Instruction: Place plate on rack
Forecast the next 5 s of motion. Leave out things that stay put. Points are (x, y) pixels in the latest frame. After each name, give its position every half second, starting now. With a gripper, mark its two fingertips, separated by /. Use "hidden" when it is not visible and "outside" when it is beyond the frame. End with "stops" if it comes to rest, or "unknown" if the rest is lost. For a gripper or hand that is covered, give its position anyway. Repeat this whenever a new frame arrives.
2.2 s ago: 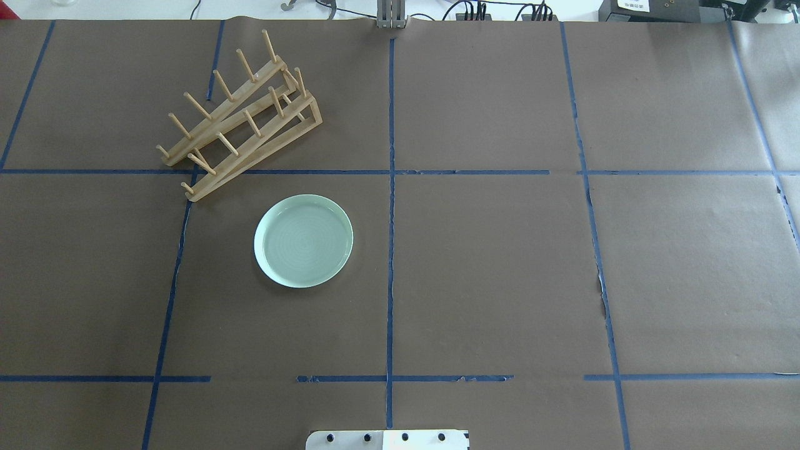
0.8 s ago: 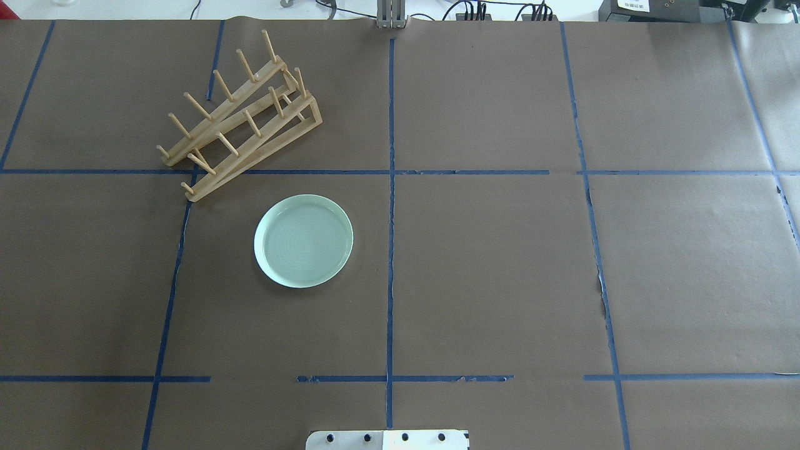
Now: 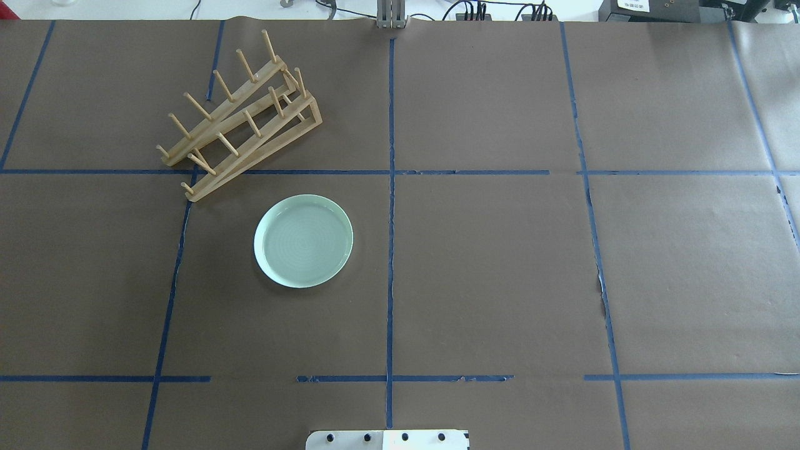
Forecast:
pale green plate: (304, 240) (304, 240) (304, 240) (304, 240) (304, 240) (302, 240) (296, 218) (281, 149) (266, 79) (245, 28) (250, 11)
robot's left gripper: outside/(14, 147) (163, 154)/(214, 137) (288, 192)/(335, 178) (324, 223)/(368, 213) (330, 231)/(364, 225) (335, 236)/(358, 231) (347, 215)/(348, 214) (321, 104)/(323, 103) (278, 31)/(279, 29) outside outside

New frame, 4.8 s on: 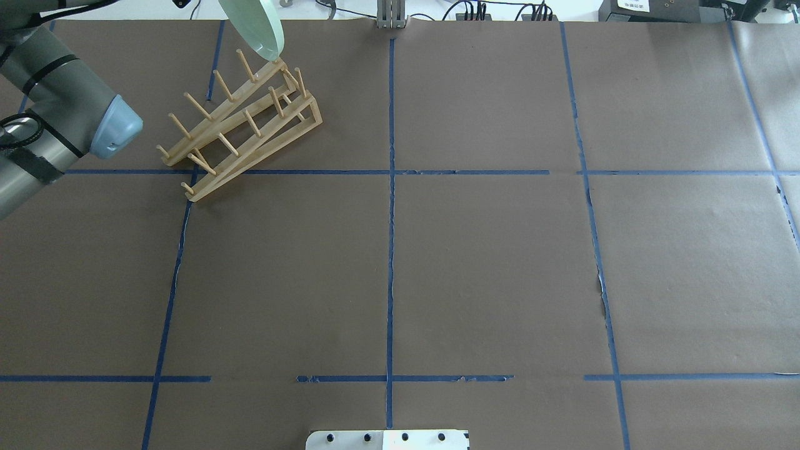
pale green plate: (248, 6) (254, 17) (259, 28) (264, 40) (269, 51) (272, 59) stops
robot's left gripper: outside outside outside (266, 19)/(266, 18) (266, 29)/(266, 28) (253, 31)/(261, 8) (160, 32)/outside (51, 50)/(90, 38) outside outside outside

